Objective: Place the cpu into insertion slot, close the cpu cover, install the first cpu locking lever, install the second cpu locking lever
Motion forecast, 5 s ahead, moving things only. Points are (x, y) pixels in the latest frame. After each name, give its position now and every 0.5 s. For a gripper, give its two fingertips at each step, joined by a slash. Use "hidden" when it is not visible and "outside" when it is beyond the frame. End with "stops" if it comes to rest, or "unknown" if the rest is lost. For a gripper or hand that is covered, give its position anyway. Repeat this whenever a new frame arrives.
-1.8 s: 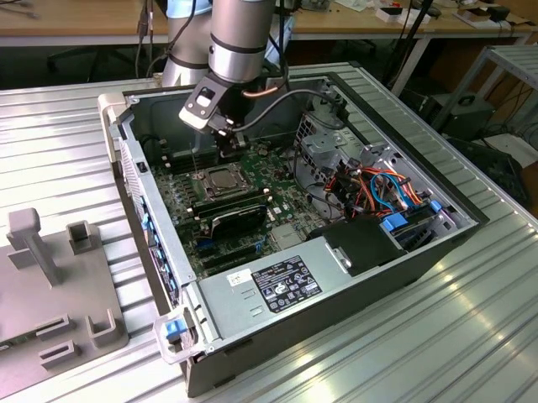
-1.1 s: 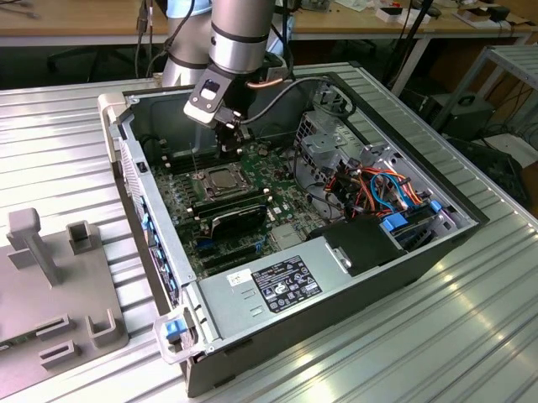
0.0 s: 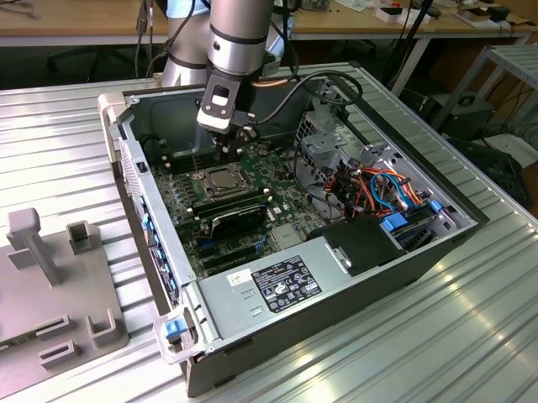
gripper: (222, 156)/(222, 156) (216, 158)/(215, 158) (204, 160)/(204, 160) (197, 162)/(197, 162) (197, 163)/(196, 162) (197, 163)/(196, 163) (192, 164)/(192, 164) (192, 164)/(192, 164) (186, 165)/(186, 165) stops

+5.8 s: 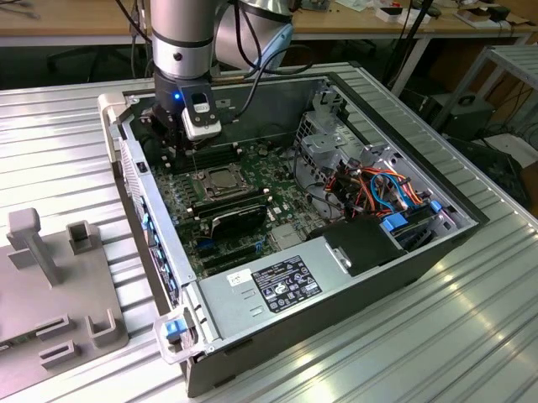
metal cpu locking lever: (194, 160) (196, 160) (198, 160) (207, 160) (211, 160) stops
gripper: (183, 161)/(183, 161) (186, 159)/(186, 159) (191, 158)/(191, 158) (198, 156)/(198, 156) (203, 156)/(203, 156) (207, 154)/(207, 154) (209, 156)/(209, 156) (210, 157)/(210, 157) (210, 157)/(210, 157) (214, 157)/(213, 157) (215, 158)/(215, 158)

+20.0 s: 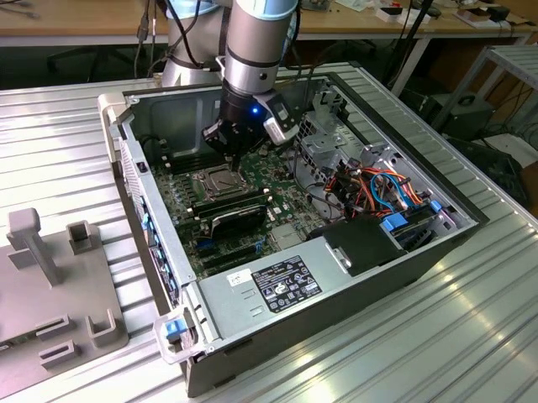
gripper: (235, 167)/(235, 167) (240, 169)/(239, 169) (243, 175)/(243, 175) (246, 179)/(246, 179) (248, 181)/(248, 181) (245, 182)/(245, 182) (240, 184)/(240, 184) stops

